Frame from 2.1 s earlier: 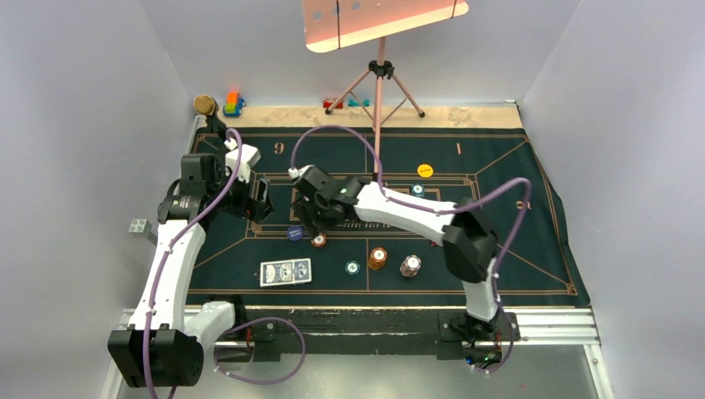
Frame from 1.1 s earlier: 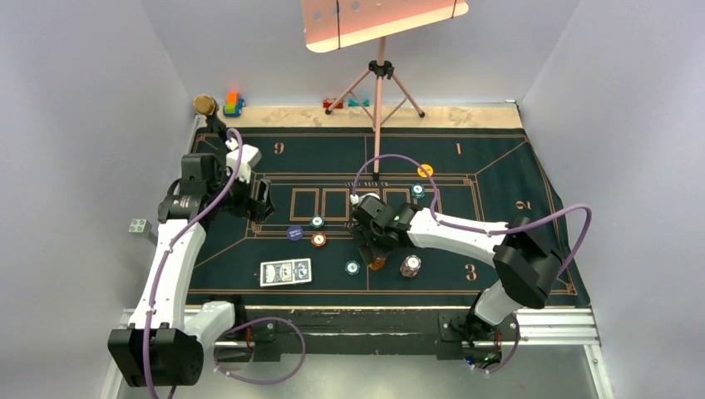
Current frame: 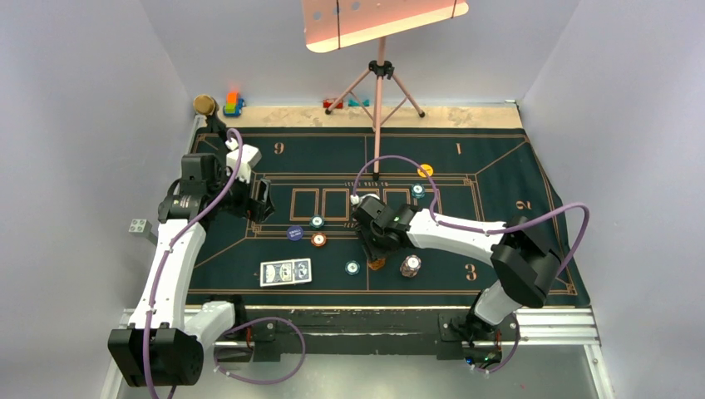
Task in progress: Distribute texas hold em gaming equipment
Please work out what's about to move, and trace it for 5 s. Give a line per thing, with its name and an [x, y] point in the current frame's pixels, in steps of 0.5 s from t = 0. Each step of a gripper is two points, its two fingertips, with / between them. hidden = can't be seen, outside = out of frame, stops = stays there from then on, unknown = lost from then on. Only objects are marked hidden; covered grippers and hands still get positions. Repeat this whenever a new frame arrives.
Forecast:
orange poker chip stack: [378, 257] [388, 239] [432, 200] [442, 191] hidden hidden [439, 193] [439, 193] [439, 193] [439, 193] hidden
robot's right gripper: [370, 257]/[382, 252] [380, 236]/[392, 233] [427, 195]/[439, 197] [436, 187]/[447, 190] [430, 186]/[452, 191] [378, 196]/[406, 193] [359, 258]/[386, 245] [364, 265]/[390, 253] [371, 263]/[384, 257] [371, 262]/[383, 257] [387, 232]/[400, 230]

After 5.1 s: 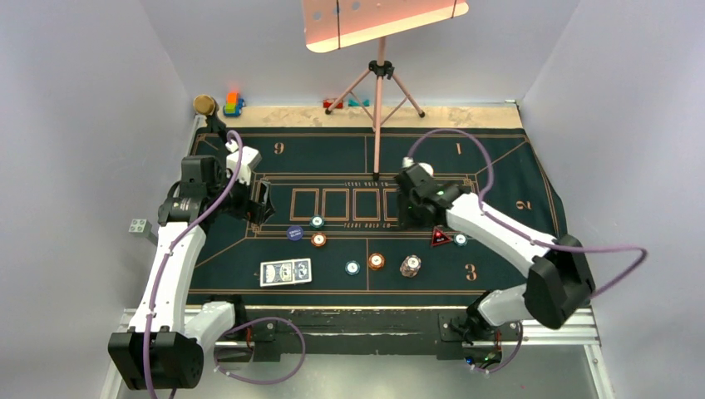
pink and white poker chip stack: [412, 263] [412, 263] [412, 263] [412, 263] [412, 263] [412, 263] [412, 263] [411, 261] hidden hidden [334, 227]
robot's right gripper: [402, 225]/[415, 225] [441, 250]/[454, 256] [440, 254]/[457, 263] [436, 238]/[463, 252] [396, 251]/[428, 252] [398, 258]/[423, 257] [402, 264]/[421, 263] [406, 264]/[420, 263] [392, 240]/[405, 239] [342, 226]/[354, 222] [329, 230]/[341, 226]

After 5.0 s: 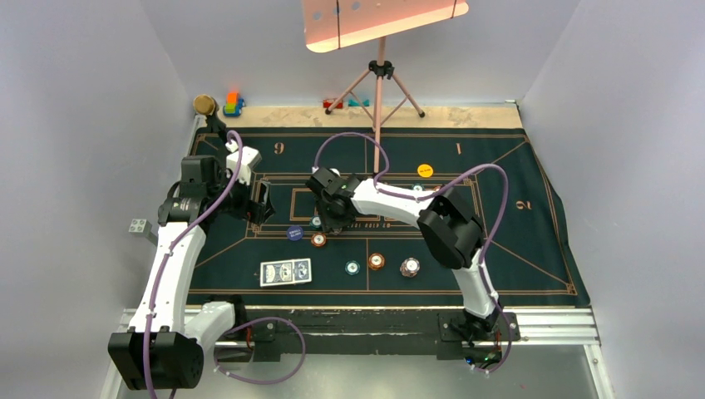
pink and white poker chip stack: [410, 267] [410, 267] [410, 267] [410, 267] [410, 267] [410, 267] [411, 259] [412, 234] [411, 201] [404, 191] [400, 188]
robot's right gripper: [329, 230]/[340, 226] [325, 231]/[342, 225] [338, 216]/[359, 210] [387, 246]/[418, 240] [399, 267]/[425, 264] [401, 267]/[417, 265] [405, 265]/[418, 264] [407, 228]/[421, 228] [409, 200]/[422, 202] [399, 187]/[411, 189] [391, 186]/[407, 189]

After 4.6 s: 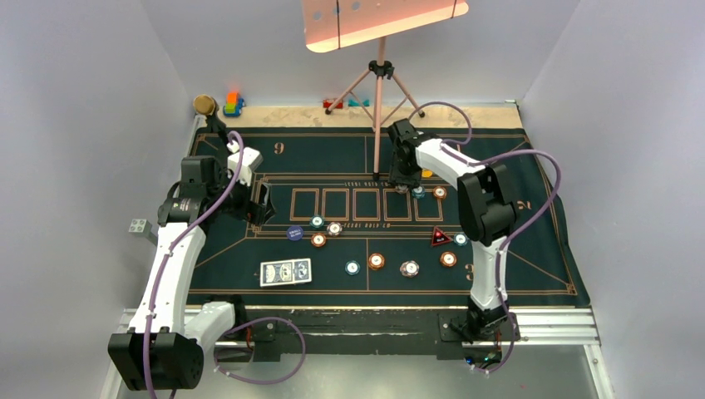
pink and white poker chip stack: [410, 269] [410, 269] [410, 269] [410, 269] [410, 269] [410, 269] [414, 263] [440, 252] [467, 246] [469, 260] [469, 262]
robot's right gripper: [396, 186]/[408, 188] [389, 185]/[409, 189] [383, 173]/[406, 176] [391, 241]/[420, 241] [390, 263]/[419, 262] [398, 268]/[416, 267] [405, 266]/[419, 266] [442, 233]/[454, 239] [462, 240]/[473, 248] [466, 256]/[477, 264] [462, 249]/[482, 266]

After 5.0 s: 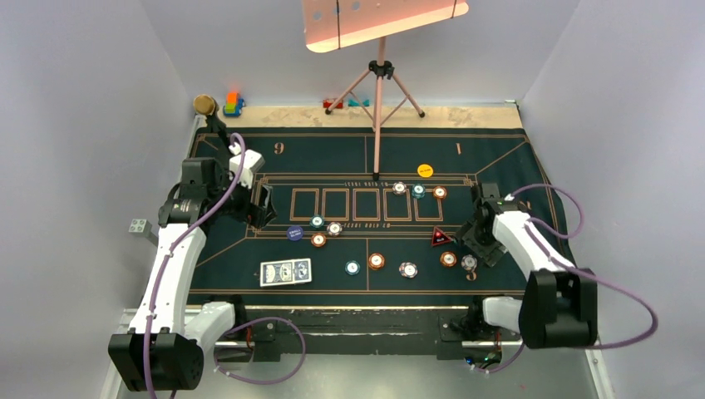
blue and white card deck: [285, 272] [285, 272] [285, 272] [285, 272] [285, 272] [285, 272] [292, 261] [305, 238] [310, 229] [312, 222] [313, 221]
robot's left gripper: [249, 199]/[275, 213] [270, 215]/[286, 240] [273, 248]/[275, 279] [278, 254]/[277, 285] [284, 255]/[281, 286] [282, 261]/[280, 283] [280, 258]/[278, 281] [298, 222]/[297, 248] [303, 212]/[304, 237] [305, 206]/[308, 232] [306, 198]/[311, 233]
robot's right gripper: [463, 246]/[482, 263] [401, 209]/[429, 216] [388, 192]/[416, 196] [389, 187]/[417, 191] [395, 182]/[422, 188] [394, 182]/[420, 188] [385, 190]/[408, 195] [343, 211]/[358, 212] [319, 219]/[332, 221] [311, 219]/[318, 221] [312, 217]/[313, 217]

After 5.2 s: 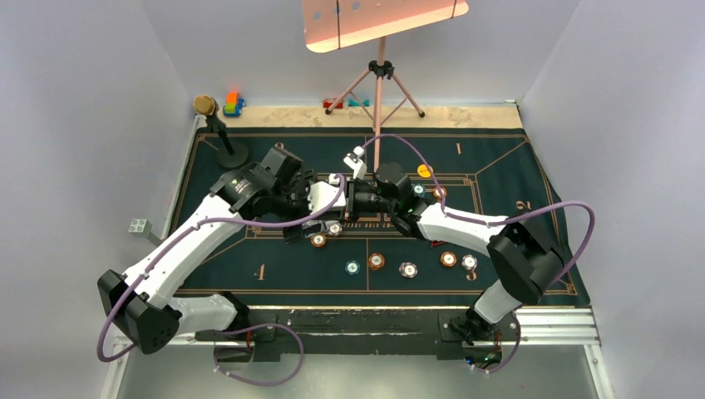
blue and white card deck: [313, 222] [313, 222] [313, 224] [315, 230] [315, 230] [318, 231] [322, 230] [325, 227] stops
robot's left gripper: [305, 200]/[309, 235] [302, 204]/[307, 230] [304, 212]/[309, 236] [299, 222]/[305, 246] [298, 222]/[303, 246] [297, 225]/[302, 248] [298, 227]/[304, 250] [304, 224]/[311, 246] stops
robot's right gripper: [312, 217]/[314, 218] [310, 215]/[312, 216] [310, 219]/[317, 223] [314, 219]/[323, 221] [315, 221]/[323, 223] [325, 224]/[332, 226] [331, 221]/[337, 222] [332, 219]/[344, 220] [331, 219]/[341, 220] [340, 220]/[348, 221] [333, 220]/[346, 221]

